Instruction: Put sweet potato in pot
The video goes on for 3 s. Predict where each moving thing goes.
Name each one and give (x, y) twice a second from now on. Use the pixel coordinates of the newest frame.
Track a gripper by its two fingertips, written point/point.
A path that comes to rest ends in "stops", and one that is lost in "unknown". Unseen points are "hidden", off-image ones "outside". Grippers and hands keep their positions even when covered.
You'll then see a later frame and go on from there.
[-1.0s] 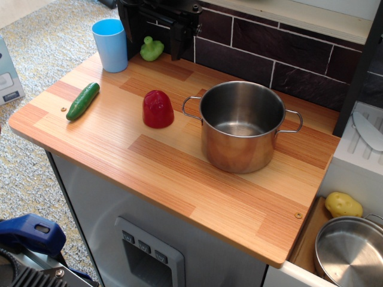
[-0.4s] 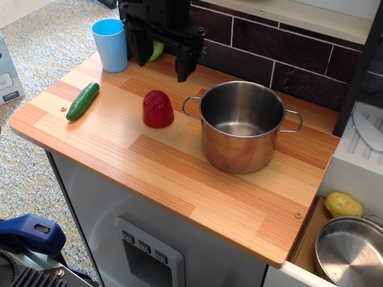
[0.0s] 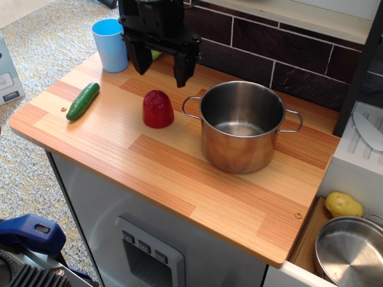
red toy sweet potato: (158, 109) (161, 111) (166, 113) (166, 103) (163, 60) (218, 84) (272, 108)
black robot gripper: (141, 75)/(180, 87) (146, 97)/(181, 107) (147, 113)/(178, 121) (148, 105)/(178, 113) (143, 60)/(178, 74) (194, 64)/(238, 77) (244, 68)/(297, 80)

